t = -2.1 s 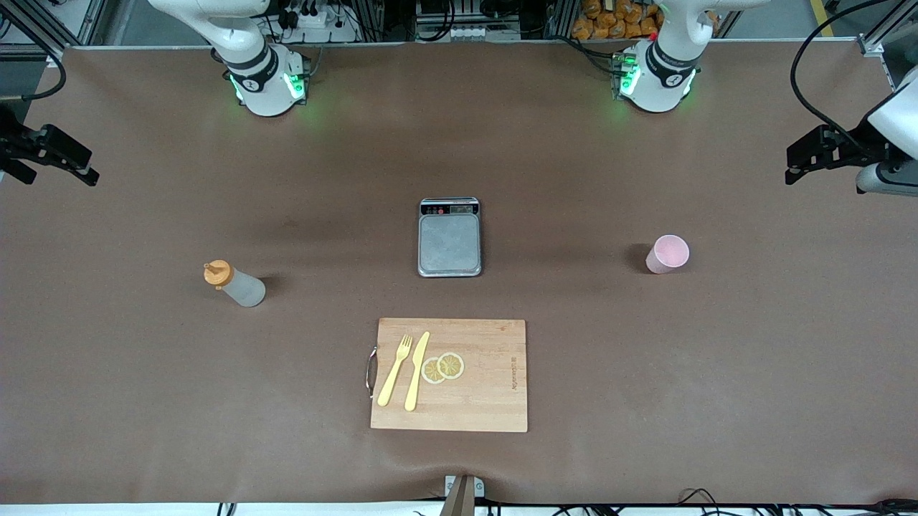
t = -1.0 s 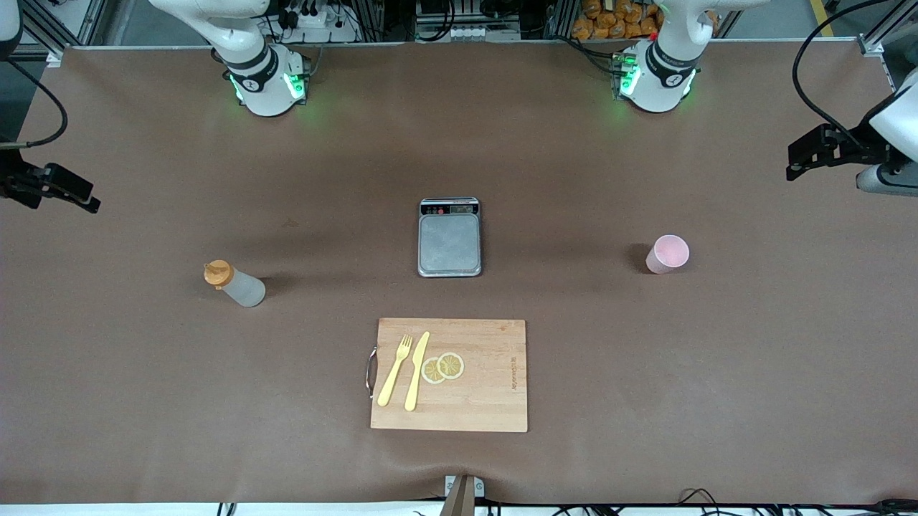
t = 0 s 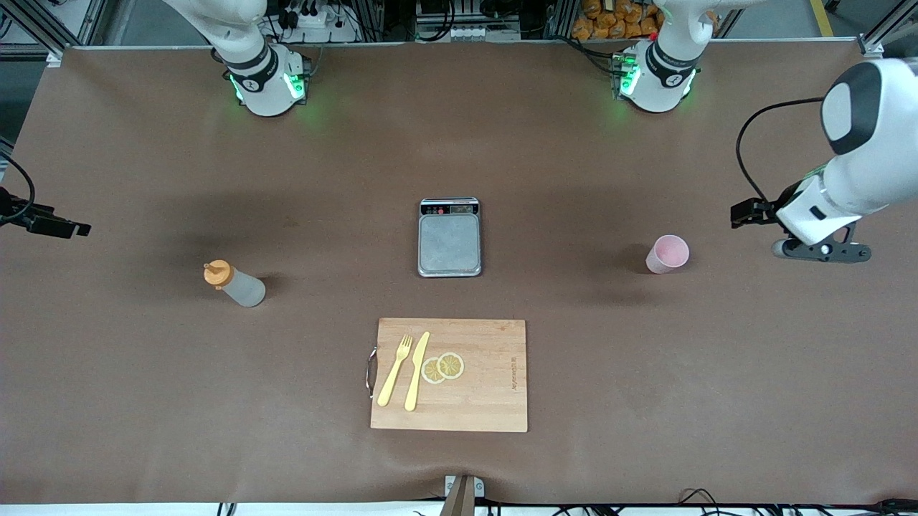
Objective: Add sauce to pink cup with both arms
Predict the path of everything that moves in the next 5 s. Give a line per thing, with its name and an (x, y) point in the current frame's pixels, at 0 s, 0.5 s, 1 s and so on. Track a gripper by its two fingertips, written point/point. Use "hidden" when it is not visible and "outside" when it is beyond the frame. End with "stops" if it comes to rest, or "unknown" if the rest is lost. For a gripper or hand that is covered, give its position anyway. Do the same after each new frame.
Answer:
pink cup: (667, 254) (667, 254) (667, 254) (666, 254) (665, 253) (644, 250) (597, 246) (547, 242) (479, 237) (445, 234) (445, 233)
robot's left gripper: (743, 217)/(793, 220) (719, 238)/(764, 241) (696, 240)/(737, 244) (684, 241)/(724, 245) (683, 241)/(703, 243) (689, 246)/(691, 246) (651, 246)/(652, 247) (566, 232)/(568, 232) (496, 229)/(497, 228) (461, 224)/(462, 223) (463, 222)/(464, 222)
robot's right gripper: (54, 213)/(88, 230) (74, 211)/(98, 234) (78, 228)/(98, 252) (119, 234)/(129, 263) (159, 243)/(163, 277) (184, 249)/(185, 286) (211, 255)/(212, 292) (221, 260)/(223, 297) (234, 264)/(235, 301) (243, 266)/(245, 303) (247, 269)/(248, 299)

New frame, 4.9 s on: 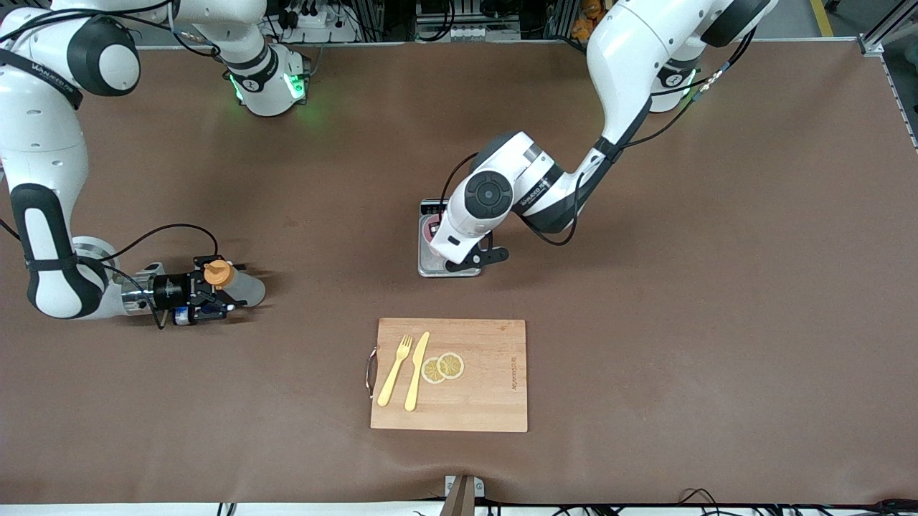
sauce bottle with orange cap: (237, 284) (238, 287) (240, 293) (244, 300) (239, 301) (235, 298) (232, 301) (241, 307) (276, 304) (307, 286) (354, 259)
robot's left gripper: (461, 223)/(462, 223) (467, 219)/(469, 219) (461, 220)/(474, 217) (447, 225)/(486, 216) (481, 238)/(524, 225) (583, 278)/(630, 265) (695, 292)/(745, 279) (757, 266)/(812, 257) (782, 210)/(847, 208) (799, 163)/(870, 162) (800, 157)/(870, 157)
robot's right gripper: (246, 268)/(247, 300) (248, 273)/(249, 296) (251, 279)/(252, 303) (259, 286)/(261, 305) (259, 288)/(261, 303) (248, 279)/(251, 315) (252, 289)/(254, 304) (264, 296)/(266, 308) (303, 294)/(306, 305) (322, 274)/(325, 286) (356, 247)/(359, 258)

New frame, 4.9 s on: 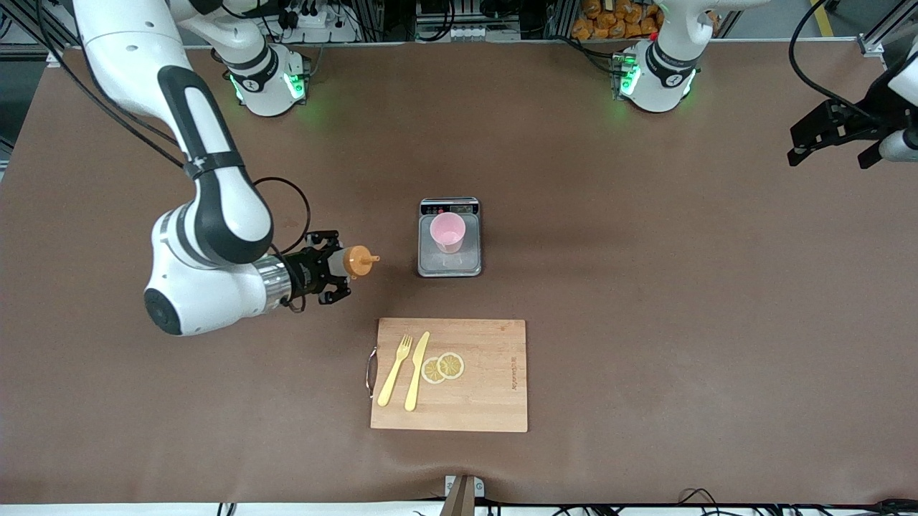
sauce bottle with orange cap: (351, 262) (370, 240) (376, 232) (378, 230) (386, 228) (389, 230) (380, 238) (359, 249) (310, 249) (232, 246) (197, 247)
robot's left gripper: (797, 159)/(866, 159) (802, 153)/(872, 153) (780, 157)/(849, 159) (751, 153)/(819, 160) (753, 155)/(821, 161) (757, 155)/(825, 161) stops
robot's right gripper: (354, 251)/(357, 262) (367, 229)/(369, 240) (370, 223)/(372, 233) (373, 218)/(374, 227) (373, 219)/(373, 228) (377, 220)/(377, 230) (372, 228)/(372, 237) (353, 238)/(354, 248) (313, 238)/(316, 248) (239, 234)/(244, 243) (215, 234)/(219, 243)

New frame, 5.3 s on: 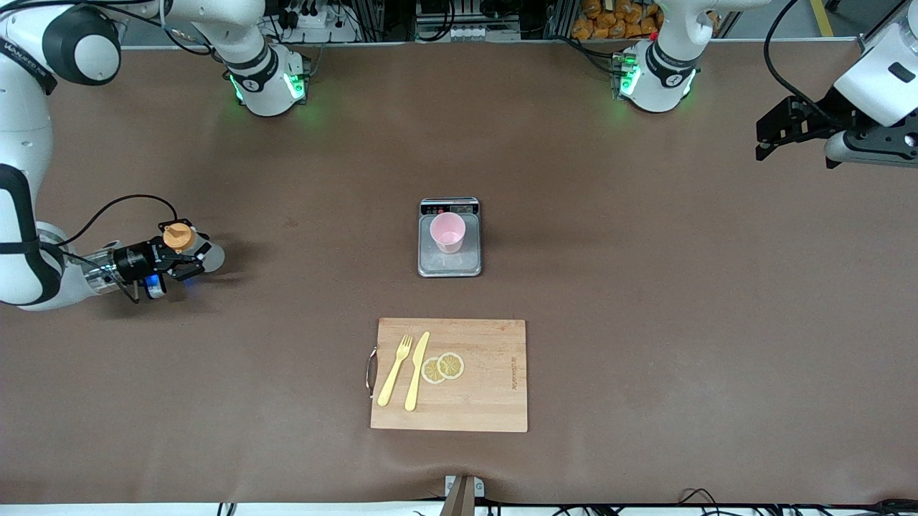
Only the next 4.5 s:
robot's right gripper: (213, 234)/(216, 242) (219, 236)/(221, 244) (223, 236)/(225, 245) (201, 234)/(208, 266) (148, 234)/(156, 269) (112, 235)/(122, 270) (117, 225)/(143, 256) (85, 213)/(128, 233) (38, 204)/(89, 215) (26, 200)/(86, 205)

